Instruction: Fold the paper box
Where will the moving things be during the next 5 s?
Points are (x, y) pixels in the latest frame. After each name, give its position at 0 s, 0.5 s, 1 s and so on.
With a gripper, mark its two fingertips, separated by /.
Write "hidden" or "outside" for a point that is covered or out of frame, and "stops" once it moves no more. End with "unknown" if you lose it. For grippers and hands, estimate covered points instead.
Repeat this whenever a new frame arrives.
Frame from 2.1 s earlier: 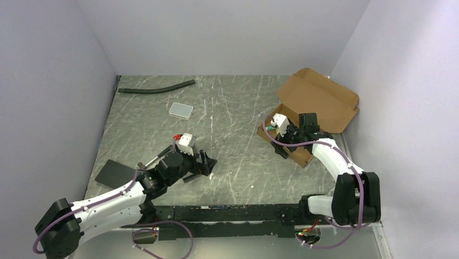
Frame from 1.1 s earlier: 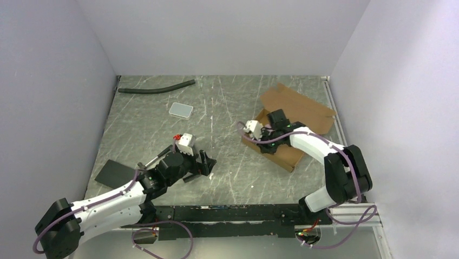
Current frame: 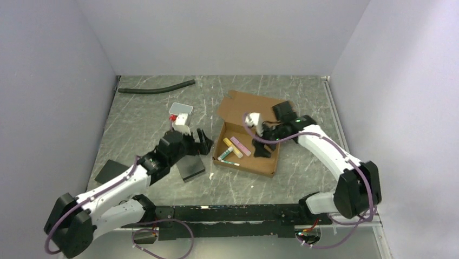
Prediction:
pink highlighter: (241, 146) (241, 146) (241, 146) (241, 147) (242, 149) (242, 151) (243, 153) (244, 154) (244, 154) stops
yellow highlighter: (233, 147) (233, 147) (233, 147) (233, 148) (234, 151) (234, 154) (235, 156) (237, 156) (237, 157) stops
green and white glue stick: (225, 154) (225, 154) (225, 154) (225, 155) (226, 158) (226, 161) (227, 163) (228, 163) (228, 164) (229, 167) (229, 168)
green and white glue stick: (230, 163) (230, 163) (230, 163) (231, 164) (232, 167) (233, 170) (235, 172) (236, 173) (237, 174) (239, 176) (239, 177)
robot's left gripper: (194, 140)/(212, 141) (200, 108)/(213, 101) (212, 108)/(220, 101) (218, 105)/(224, 99) (225, 103)/(225, 103) (220, 104)/(220, 104) (220, 105)/(220, 105) (221, 106)/(221, 106) (222, 111)/(222, 111) (224, 116)/(224, 116) (224, 119)/(224, 119)
robot's right gripper: (254, 155)/(256, 143) (282, 114)/(297, 117) (287, 114)/(299, 122) (287, 110)/(294, 118) (289, 112)/(291, 113) (290, 104)/(291, 104) (289, 102)/(289, 102) (289, 103)/(290, 103) (289, 105)/(289, 105) (286, 112)/(288, 111) (286, 113)/(291, 111)

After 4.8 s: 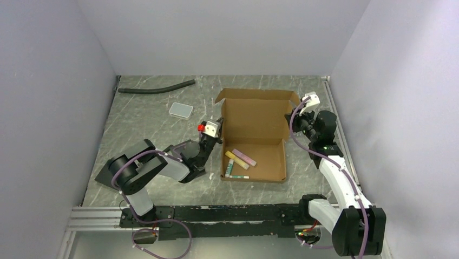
brown cardboard box: (255, 134) (255, 135) (256, 136) (256, 134) (257, 132) (257, 130) (257, 121) (256, 119) (258, 124) (257, 130) (257, 133)
pink highlighter: (245, 157) (245, 158) (246, 157) (248, 154) (248, 152) (248, 150) (247, 139) (244, 134) (246, 139) stops
yellow highlighter: (237, 160) (237, 161) (239, 160) (241, 158) (242, 155) (242, 153) (241, 143) (238, 137) (239, 141) stops
green and white glue stick: (229, 168) (229, 169) (231, 168) (235, 166) (236, 164) (236, 163) (234, 150) (230, 142) (232, 147) stops
green and white glue stick: (239, 177) (240, 178) (241, 177) (246, 174) (247, 172) (247, 170) (244, 158) (239, 151) (241, 156) stops
robot's left gripper: (224, 118)/(224, 118) (224, 119)/(224, 119) (221, 119)/(227, 122) (201, 114)/(216, 120) (212, 112)/(221, 116) (222, 109)/(222, 109) (225, 97)/(225, 97) (226, 96)/(226, 96) (228, 102)/(228, 102) (228, 109)/(228, 109) (226, 113)/(226, 113)
robot's right gripper: (285, 114)/(290, 113) (289, 107)/(289, 107) (290, 106)/(290, 106) (289, 103)/(289, 103) (289, 103)/(289, 103) (291, 100)/(291, 100) (289, 91)/(289, 91) (289, 95)/(289, 95) (291, 99)/(291, 99) (290, 107)/(290, 107) (287, 116)/(288, 116)

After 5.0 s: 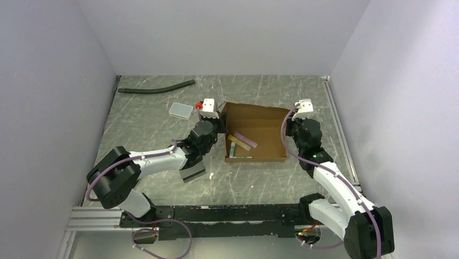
brown cardboard box: (257, 133) (257, 133) (255, 132) (254, 134) (253, 137) (253, 138) (253, 138) (255, 139) (258, 141) stops
robot's left gripper: (226, 113)/(226, 113) (228, 115)/(228, 115) (230, 114)/(230, 114) (229, 120)/(229, 120) (227, 129)/(227, 129) (227, 131)/(227, 131) (227, 134)/(227, 134) (221, 142)/(228, 143) (207, 146)/(223, 153) (215, 141)/(231, 144) (218, 141)/(233, 143)
robot's right gripper: (287, 117)/(288, 117) (288, 120)/(289, 120) (288, 121)/(289, 120) (286, 123)/(288, 123) (280, 140)/(291, 134) (285, 162)/(293, 143) (270, 140)/(274, 121) (269, 142)/(269, 141) (267, 163)/(267, 159) (268, 166)/(270, 152) (288, 138)/(300, 137)

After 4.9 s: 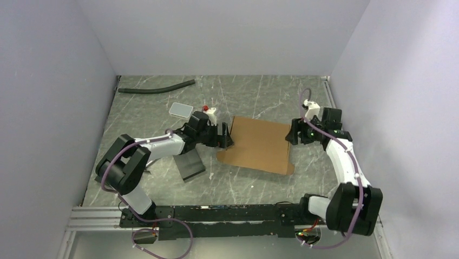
brown cardboard box: (258, 145) (258, 145) (258, 145) (258, 145) (258, 144) (256, 139) (255, 134) (254, 130) (254, 129) (253, 125) (254, 118)
robot's left gripper: (218, 141)/(233, 143) (213, 139)/(227, 139) (214, 141)/(227, 140) (221, 145)/(232, 142) (229, 147)/(236, 141) (232, 145)/(236, 139) (232, 141)/(235, 131) (231, 138)/(235, 127) (231, 138)/(234, 127) (219, 131)/(222, 115) (190, 133)/(200, 130)
robot's right gripper: (286, 138)/(298, 135) (285, 143)/(289, 144) (288, 143)/(289, 143) (288, 143)/(289, 143) (289, 143)/(289, 143) (292, 137)/(299, 139) (267, 149)/(273, 125) (263, 152)/(263, 130) (262, 143)/(263, 132) (263, 139)/(265, 128) (261, 124)/(265, 115)

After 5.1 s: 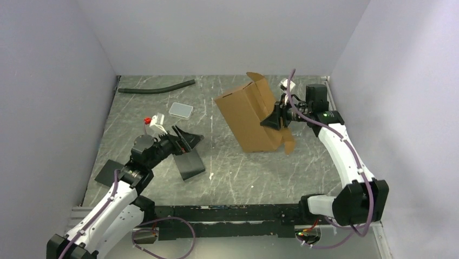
brown cardboard box: (254, 116) (255, 131) (251, 140) stops
robot's left gripper: (191, 139)/(203, 136) (199, 144)/(209, 141) (210, 142)/(223, 138) (207, 142)/(222, 141) (206, 146)/(220, 146) (211, 151)/(224, 150) (215, 154)/(228, 153) (219, 151)/(232, 151) (220, 154)/(232, 153) stops
robot's right gripper: (260, 123)/(265, 117) (265, 127)/(268, 131) (262, 136)/(269, 142) (275, 137)/(288, 136) (281, 164)/(285, 144) (279, 177)/(276, 167) (276, 172)/(275, 168) (275, 168)/(274, 168) (274, 165)/(274, 165) (274, 165)/(274, 165) (269, 167)/(269, 167)

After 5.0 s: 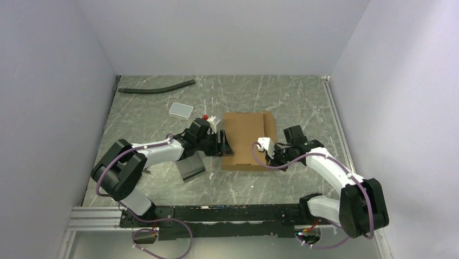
robot's left gripper: (223, 154)/(233, 153) (223, 154)/(233, 153) (222, 155)/(233, 154) (218, 151)/(232, 151) (212, 137)/(226, 136) (217, 135)/(229, 133) (221, 134)/(229, 133) stops
robot's right gripper: (269, 167)/(269, 167) (267, 165)/(267, 165) (266, 167)/(270, 156) (278, 142)/(285, 131) (273, 113)/(279, 104) (269, 113)/(273, 109) (268, 114)/(269, 114) (271, 122)/(271, 122) (273, 124)/(273, 124) (274, 126)/(274, 126) (273, 127)/(273, 127)

